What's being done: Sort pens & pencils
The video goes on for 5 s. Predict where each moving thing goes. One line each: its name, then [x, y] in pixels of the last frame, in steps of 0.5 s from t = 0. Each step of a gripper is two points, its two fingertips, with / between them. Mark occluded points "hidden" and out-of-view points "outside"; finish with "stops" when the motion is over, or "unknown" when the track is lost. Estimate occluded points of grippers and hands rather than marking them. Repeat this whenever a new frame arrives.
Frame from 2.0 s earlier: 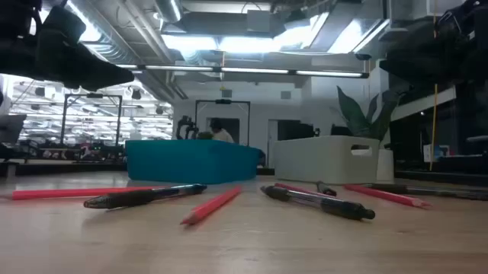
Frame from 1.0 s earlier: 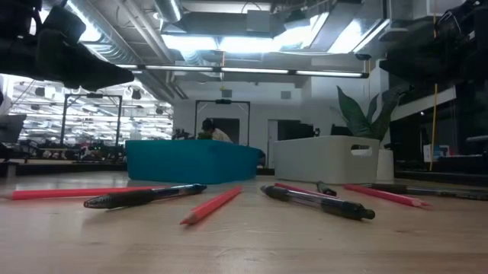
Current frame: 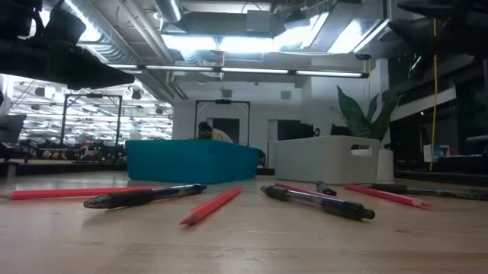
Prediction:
robot's left gripper: [134, 81]/[133, 81] [130, 30]/[125, 18] outside outside outside [70, 15]/[78, 8] [56, 47]/[61, 41] [83, 123]/[83, 121] [106, 178]/[107, 182] [103, 172]/[105, 176] [120, 172]/[121, 175]
robot's right gripper: [397, 6]/[388, 23] outside outside outside outside outside outside outside outside stops

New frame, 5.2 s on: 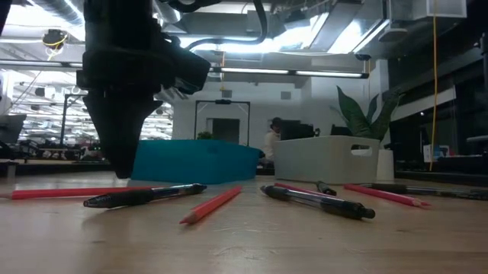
red pencil: [88, 193] [88, 193] [88, 193] [89, 193] [93, 192] [106, 174] [123, 170] [130, 183] stops
robot's left gripper: [121, 172]/[123, 175] [106, 183]/[107, 188] [106, 193]/[107, 197] [105, 194]/[106, 198] [107, 198]/[107, 198] [116, 179]/[117, 180] [148, 110]/[149, 110] [158, 97]/[159, 98] [133, 149]/[135, 151] [123, 164]/[125, 168] [124, 180]/[126, 184]

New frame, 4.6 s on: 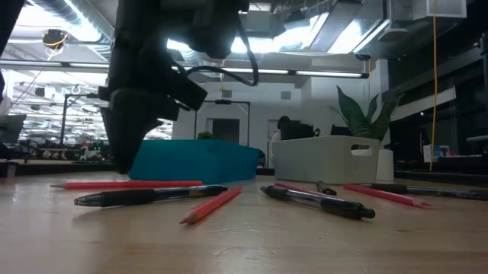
red pencil: [128, 185] [128, 185] [130, 185] [130, 185] [130, 185] [133, 184] [137, 184] [138, 183] [138, 183] [139, 183] [145, 183]
robot's left gripper: [121, 168]/[122, 172] [123, 182]/[125, 186] [127, 184]/[129, 188] [128, 186]/[130, 188] [129, 187]/[130, 188] [143, 165]/[143, 165] [163, 113]/[163, 114] [141, 143]/[143, 145] [114, 163]/[114, 167] [116, 176]/[116, 180] [125, 178]/[125, 182]

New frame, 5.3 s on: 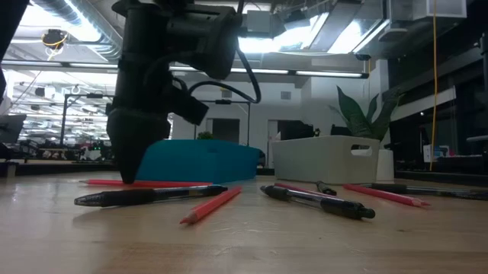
red pencil: [145, 183] [147, 183] [147, 183] [144, 183] [141, 183] [139, 181] [160, 150] [181, 119] [194, 109] [199, 123] [192, 138]
robot's left gripper: [126, 177]/[126, 181] [134, 178]/[133, 182] [129, 186]/[127, 190] [128, 189]/[128, 190] [130, 188]/[129, 188] [128, 184]/[127, 185] [134, 162]/[134, 162] [166, 100]/[166, 100] [190, 110]/[190, 111] [198, 118]/[198, 118] [185, 145]/[185, 145]

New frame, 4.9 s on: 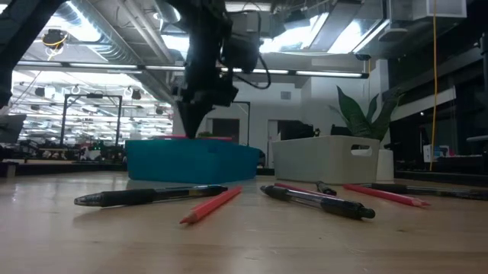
robot's left gripper: [188, 138]/[189, 138] [189, 152]/[190, 152] [191, 153]/[194, 154] [176, 103]/[179, 102] [118, 73]/[119, 72] [154, 78]/[164, 68] [216, 99]/[231, 89] [224, 143]/[239, 139] [221, 170]/[236, 168] [218, 171]/[233, 169] [215, 205]/[230, 205]
robot's right gripper: outside outside outside outside outside outside outside/[304, 4] stops

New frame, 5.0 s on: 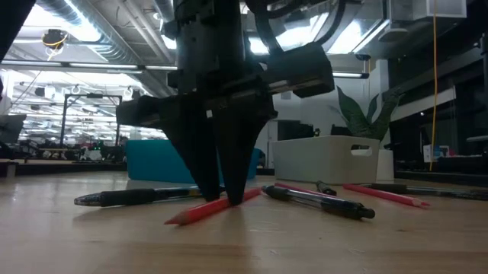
red pencil: [217, 205] [210, 204] [215, 203] [212, 184] [199, 145] [199, 102] [202, 106] [184, 116] [194, 127] hidden hidden
black retractable pen: [316, 202] [318, 202] [325, 202] stops
robot's left gripper: [215, 205]/[230, 205] [216, 207]/[222, 207] [222, 203]/[223, 203] [225, 185]/[226, 185] [211, 158]/[212, 158] [201, 103]/[202, 103] [213, 96]/[214, 96] [172, 120]/[173, 120] [191, 129]/[192, 129] [197, 144]/[197, 144] [194, 156]/[195, 156]

